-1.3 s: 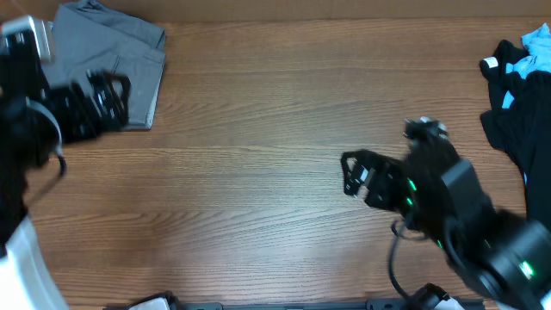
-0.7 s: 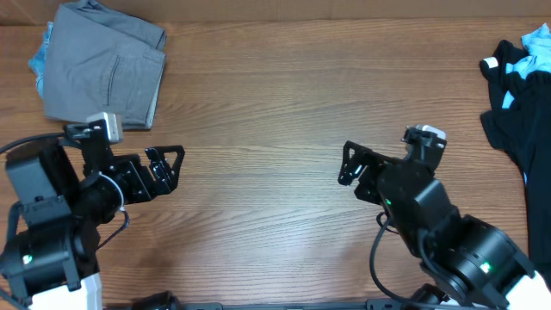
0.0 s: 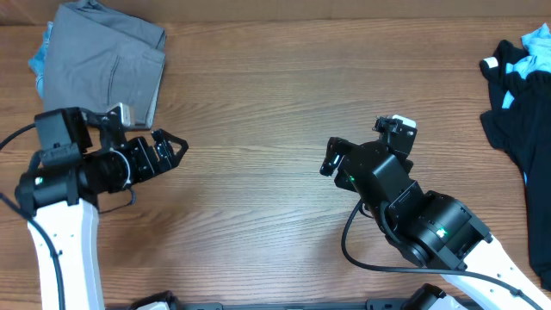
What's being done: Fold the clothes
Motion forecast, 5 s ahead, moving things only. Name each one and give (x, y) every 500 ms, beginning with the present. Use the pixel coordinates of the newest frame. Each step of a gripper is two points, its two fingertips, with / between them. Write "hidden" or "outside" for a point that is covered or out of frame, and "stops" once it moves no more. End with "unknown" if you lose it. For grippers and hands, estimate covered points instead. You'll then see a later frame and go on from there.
robot's left gripper: (153, 162)/(186, 145) (160, 167)/(189, 146) (163, 170)/(191, 148) stops
robot's right gripper: (332, 142)/(377, 157) (339, 160)/(386, 173) (380, 141)/(418, 159) (398, 173)/(432, 184) (400, 176)/(434, 181) (400, 173)/(437, 176) (397, 175)/(436, 174) (399, 174)/(439, 175) (406, 172)/(447, 176) stops

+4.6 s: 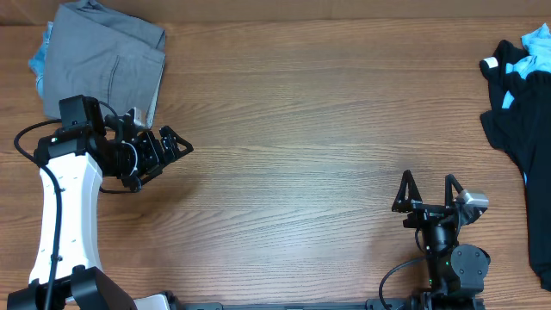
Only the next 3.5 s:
robot's left gripper: (163, 170)/(191, 148) (159, 173)/(189, 152) (191, 169)/(229, 175) (173, 178)/(215, 184) (165, 178)/(208, 184) (144, 184)/(189, 181) stops

